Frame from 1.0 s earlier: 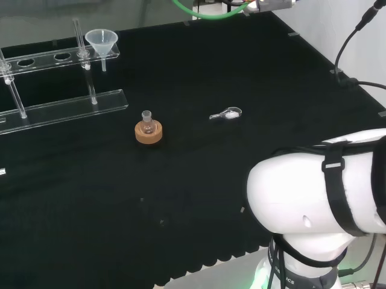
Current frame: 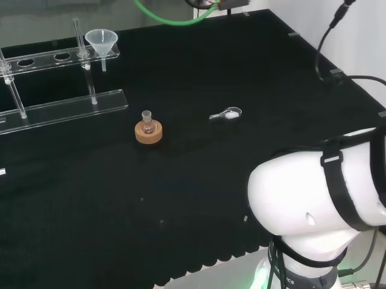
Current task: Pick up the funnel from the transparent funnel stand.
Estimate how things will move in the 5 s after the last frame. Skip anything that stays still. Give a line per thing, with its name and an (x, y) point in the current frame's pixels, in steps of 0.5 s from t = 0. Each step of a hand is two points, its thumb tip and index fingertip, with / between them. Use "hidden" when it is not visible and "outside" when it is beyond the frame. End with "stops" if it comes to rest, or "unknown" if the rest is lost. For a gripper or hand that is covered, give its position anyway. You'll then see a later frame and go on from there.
robot hand: outside outside outside outside outside (92, 11)/(111, 0) (86, 18)/(103, 2) (79, 27)/(93, 5) (74, 33)/(87, 11) (69, 38)/(82, 16) (63, 43)/(77, 22)

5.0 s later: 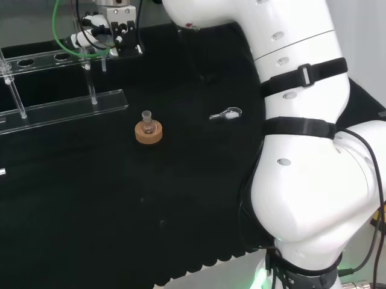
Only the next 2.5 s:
translucent plastic funnel: (102, 44) (101, 49) (104, 50) (104, 37) (104, 25) (104, 14)
robot hand: (63, 43)/(77, 22) (71, 50)/(90, 28) (70, 58)/(95, 32) (72, 45)/(95, 23) (74, 32)/(95, 13) (75, 21)/(95, 6)

